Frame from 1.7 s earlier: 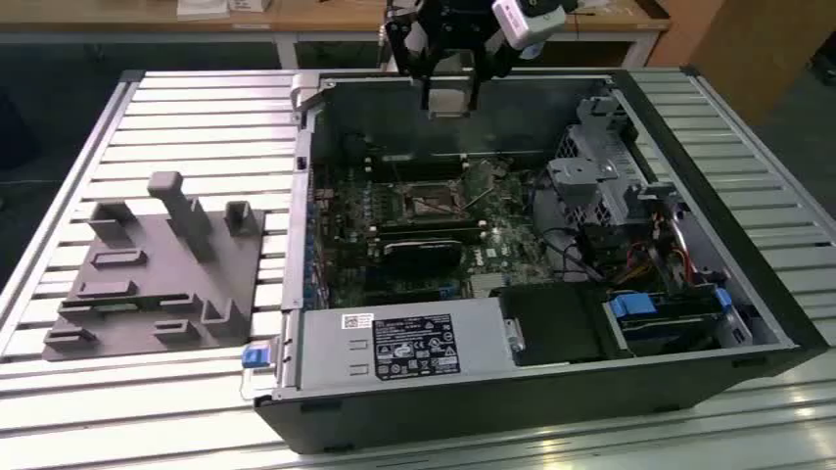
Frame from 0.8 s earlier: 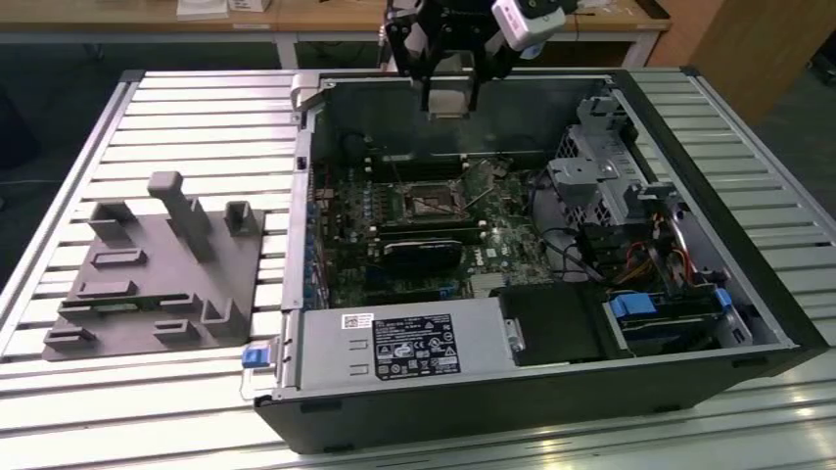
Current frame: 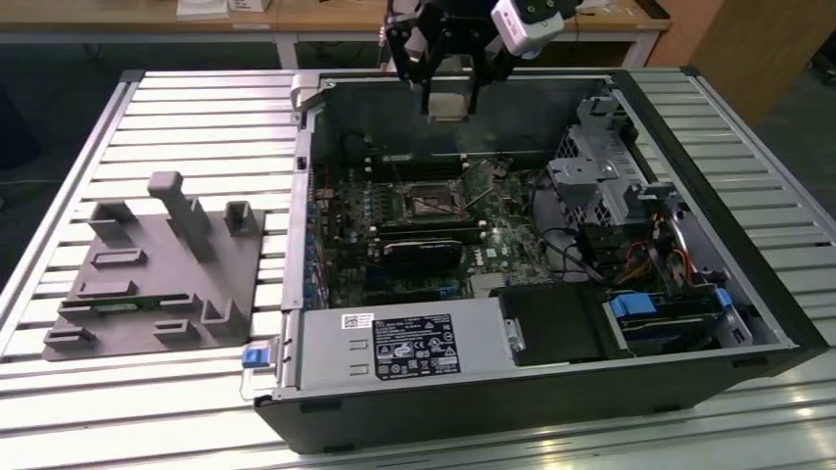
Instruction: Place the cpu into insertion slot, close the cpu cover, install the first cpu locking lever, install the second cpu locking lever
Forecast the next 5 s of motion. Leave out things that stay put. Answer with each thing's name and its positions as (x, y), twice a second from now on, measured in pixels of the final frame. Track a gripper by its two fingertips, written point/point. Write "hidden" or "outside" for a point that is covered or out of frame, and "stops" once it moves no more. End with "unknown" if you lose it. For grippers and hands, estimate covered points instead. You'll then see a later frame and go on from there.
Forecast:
silver cpu chip: (448, 106) (447, 108) (447, 110) (447, 111) (447, 112) (447, 113) (446, 116) (446, 119) (445, 122) stops
gripper: (466, 122)/(428, 122) (466, 124)/(428, 124) (466, 125)/(428, 125) (466, 125)/(428, 126) (466, 126)/(428, 127) (465, 128)/(428, 128) (465, 130)/(428, 131) (464, 134)/(427, 134) (464, 136)/(427, 137) stops

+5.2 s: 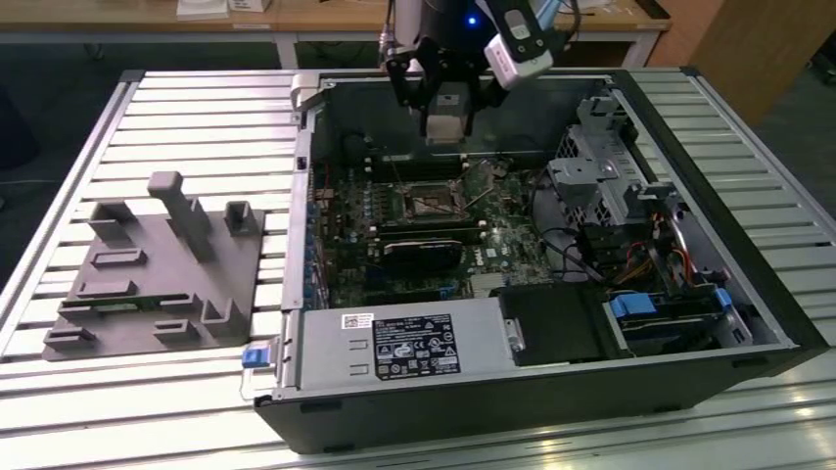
silver cpu chip: (445, 129) (445, 131) (445, 133) (445, 135) (444, 137) (444, 139) (444, 141) (444, 144) (443, 147) stops
gripper: (463, 143)/(427, 143) (463, 145)/(426, 145) (462, 147)/(426, 147) (462, 148)/(426, 149) (462, 150)/(426, 151) (461, 152)/(426, 153) (461, 154)/(426, 155) (460, 156)/(425, 157) (460, 159)/(425, 159) stops

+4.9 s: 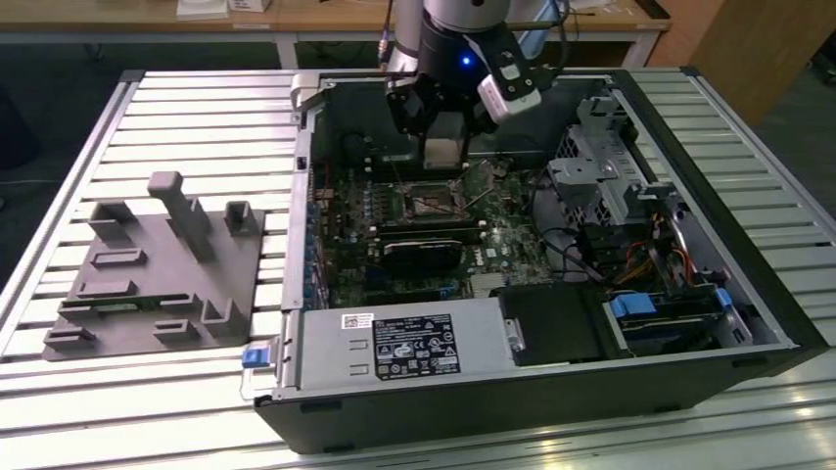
silver cpu chip: (443, 153) (442, 156) (441, 160) (440, 164) (440, 168) (439, 172) (439, 175) stops
gripper: (459, 164)/(425, 165) (459, 167)/(424, 168) (458, 171)/(424, 172) (457, 174)/(423, 175) (456, 178)/(423, 179) (455, 182)/(422, 183) (454, 183)/(422, 184) (453, 183)/(421, 184) stops

